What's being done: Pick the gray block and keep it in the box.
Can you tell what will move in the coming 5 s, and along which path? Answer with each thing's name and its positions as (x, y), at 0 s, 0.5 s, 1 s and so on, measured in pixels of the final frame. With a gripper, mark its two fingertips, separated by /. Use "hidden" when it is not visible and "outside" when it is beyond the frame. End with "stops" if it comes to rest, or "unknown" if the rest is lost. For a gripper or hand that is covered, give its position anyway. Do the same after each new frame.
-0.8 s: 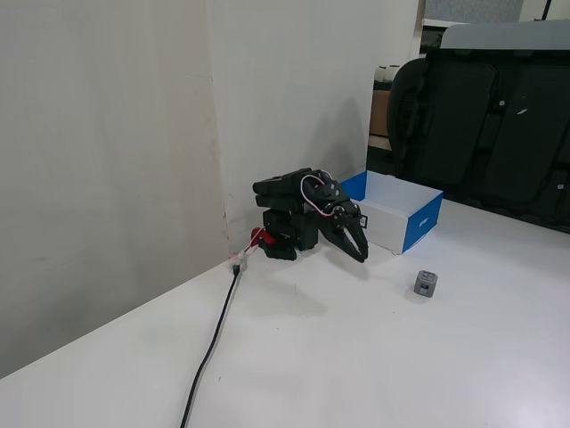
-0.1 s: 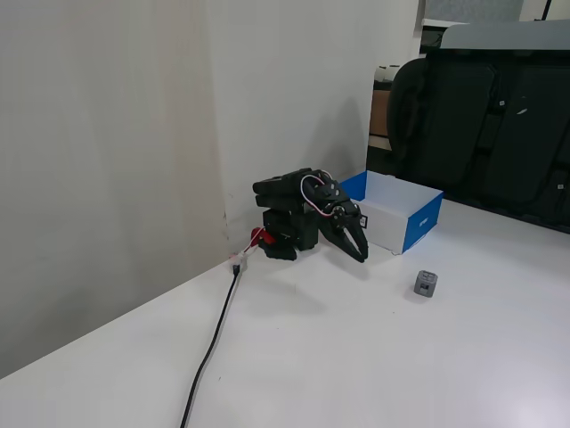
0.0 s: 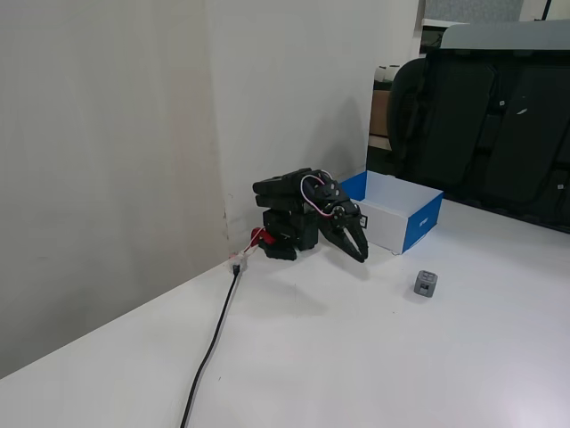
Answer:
gray block: (426, 284) (426, 284) (426, 284) (426, 284) (423, 283) (421, 265) (423, 195) (406, 192) hidden hidden hidden
black robot gripper: (362, 262)/(367, 258) (365, 256)/(369, 252) (381, 253)/(386, 249) (397, 262)/(425, 257) (405, 275)/(439, 273) (411, 267)/(434, 267) (416, 198)/(438, 187) (406, 179)/(427, 166) (408, 193)/(412, 189) (397, 228)/(401, 222) (386, 249)/(389, 243)

